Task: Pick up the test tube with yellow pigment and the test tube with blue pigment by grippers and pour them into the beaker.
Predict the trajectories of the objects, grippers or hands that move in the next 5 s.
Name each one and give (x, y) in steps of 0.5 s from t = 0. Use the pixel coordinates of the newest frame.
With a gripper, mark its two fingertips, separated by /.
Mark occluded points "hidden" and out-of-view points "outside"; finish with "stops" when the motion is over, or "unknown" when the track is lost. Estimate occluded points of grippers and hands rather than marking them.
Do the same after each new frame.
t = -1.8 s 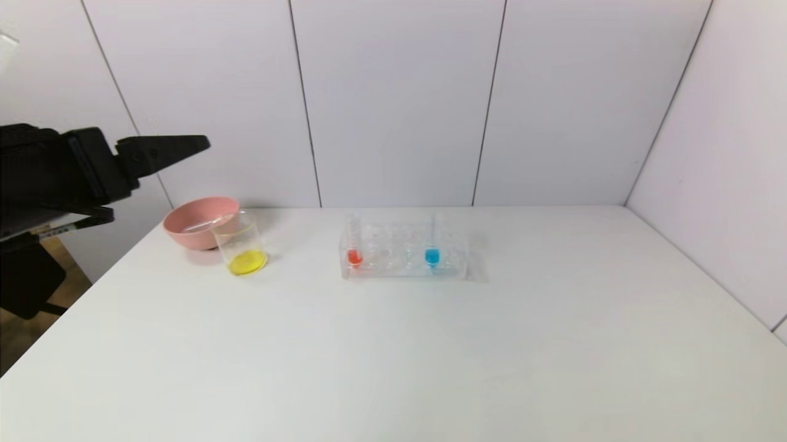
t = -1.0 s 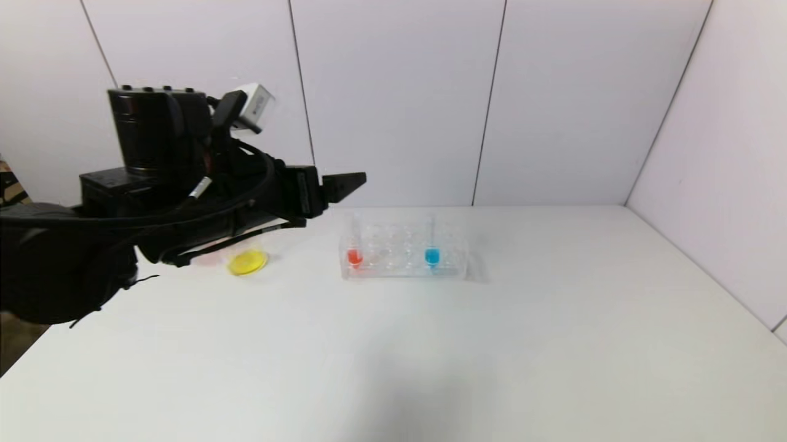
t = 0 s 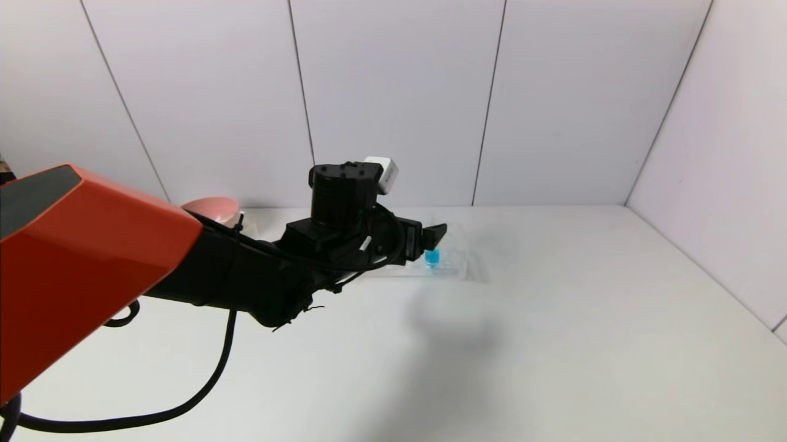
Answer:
test tube with blue pigment: (433, 243) (433, 243) (433, 243) (433, 243) (433, 243) (434, 241) (433, 234) hidden (428, 195) (373, 174) (289, 156)
robot's left gripper: (389, 214)/(440, 224) (400, 215)/(449, 223) (405, 216)/(452, 224) (406, 219)/(450, 228) (421, 221)/(437, 225) (423, 221)/(434, 223) (423, 214)/(434, 216) (428, 202)/(440, 204) (429, 185)/(442, 187) (380, 153)/(393, 154) (266, 130)/(279, 129)

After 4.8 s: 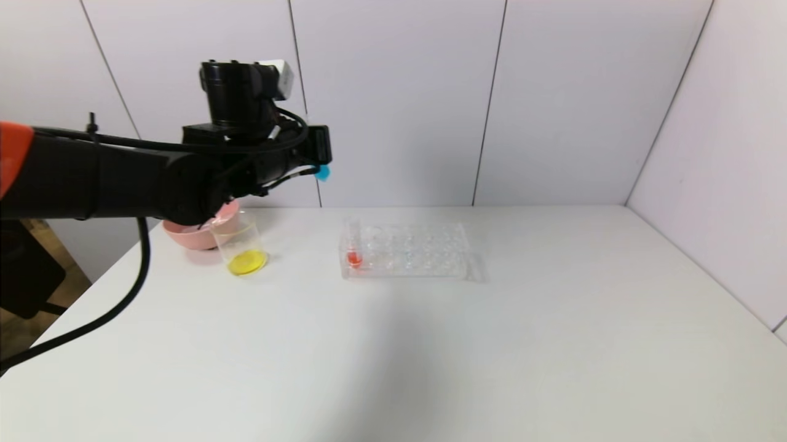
test tube with blue pigment: (318, 153) (244, 159) (169, 165) (136, 171) (134, 172) (154, 168) (158, 171) (161, 185) (164, 199) (167, 209) (171, 210)
robot's left gripper: (309, 135)/(322, 134) (201, 132)/(214, 131) (131, 146)/(145, 144) (125, 161)/(138, 159) (124, 158)/(137, 157) (155, 156)/(164, 156) (160, 153)/(167, 157) (168, 190)/(172, 198) (170, 196)/(172, 207) (182, 199)/(182, 210) (184, 201)/(184, 213)

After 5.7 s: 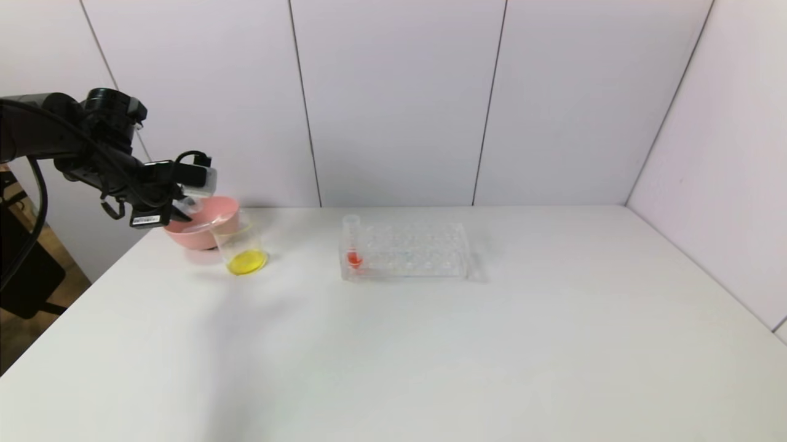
test tube with blue pigment: (176, 211) (180, 211) (185, 208) (189, 205) (190, 206) (190, 209) (189, 214) (192, 214) (197, 217) (201, 220) (205, 220)

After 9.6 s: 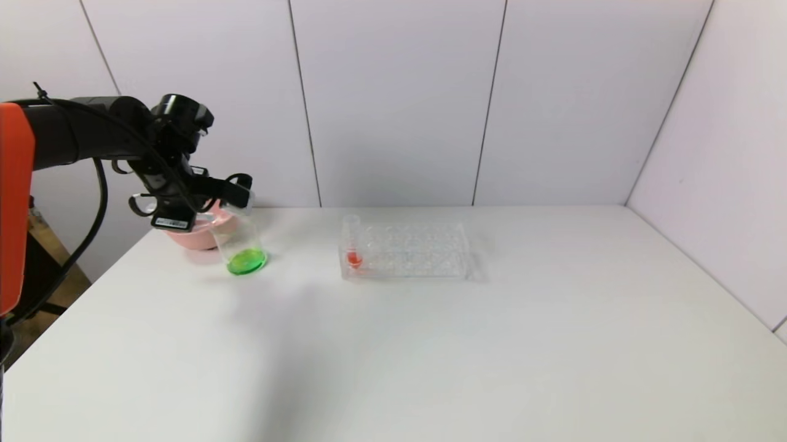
test tube with blue pigment: (207, 219) (179, 201) (182, 165) (191, 185) (198, 205) (203, 221) stops
robot's left gripper: (195, 208)/(192, 220) (191, 191)/(197, 200) (183, 145)/(194, 147) (185, 168)/(195, 168) (184, 182)/(202, 182) (172, 174)/(213, 177) (154, 117)/(200, 129) outside outside outside outside

